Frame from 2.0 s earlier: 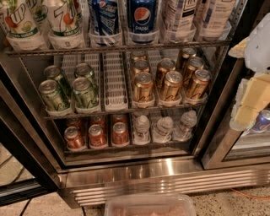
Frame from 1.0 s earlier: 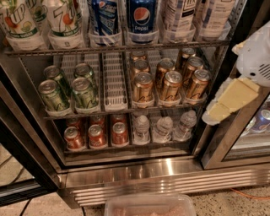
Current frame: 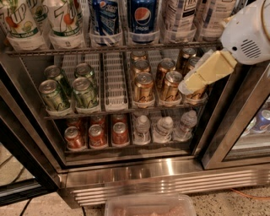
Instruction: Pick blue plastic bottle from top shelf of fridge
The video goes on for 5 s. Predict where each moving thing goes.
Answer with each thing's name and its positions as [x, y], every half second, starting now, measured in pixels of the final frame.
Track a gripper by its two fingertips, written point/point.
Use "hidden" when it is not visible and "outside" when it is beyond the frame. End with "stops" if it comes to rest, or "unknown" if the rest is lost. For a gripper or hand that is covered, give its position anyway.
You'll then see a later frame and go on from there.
robot gripper with yellow fingers: [181, 88]/[222, 22] [177, 86]/[221, 20] [164, 78]/[219, 15] [155, 66]/[219, 8] [152, 64]/[216, 7] [148, 65]/[210, 9] [144, 65]/[205, 11] [147, 54]/[211, 5] [151, 47]/[215, 5] [155, 40]/[217, 5] [157, 30]/[218, 7]

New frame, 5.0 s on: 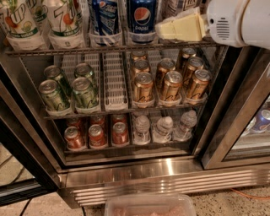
robot gripper with yellow fingers: [157, 30]/[218, 7] [159, 27]/[218, 7] [164, 22]/[219, 8] [167, 16]/[216, 8] [165, 14]/[209, 8] [163, 15]/[206, 9] [162, 16]/[203, 11] [161, 18]/[197, 13] [161, 20]/[192, 15] [161, 20]/[191, 14] [160, 19]/[190, 13]

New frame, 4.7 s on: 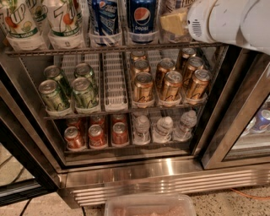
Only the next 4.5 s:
plastic tea bottle with blue-white label: [178, 16] [177, 13] [177, 9] [179, 5] [182, 3] [184, 4] [185, 6] [184, 12] [178, 28] [172, 44]
robot gripper with yellow fingers: [161, 20]/[190, 14] [160, 18]/[190, 12] [160, 13]/[191, 7] [162, 6]/[194, 2] [166, 2]/[198, 0] [167, 2]/[200, 0] [168, 2]/[202, 0] [166, 12]/[201, 6] [159, 40]/[194, 23] [152, 68]/[188, 40]

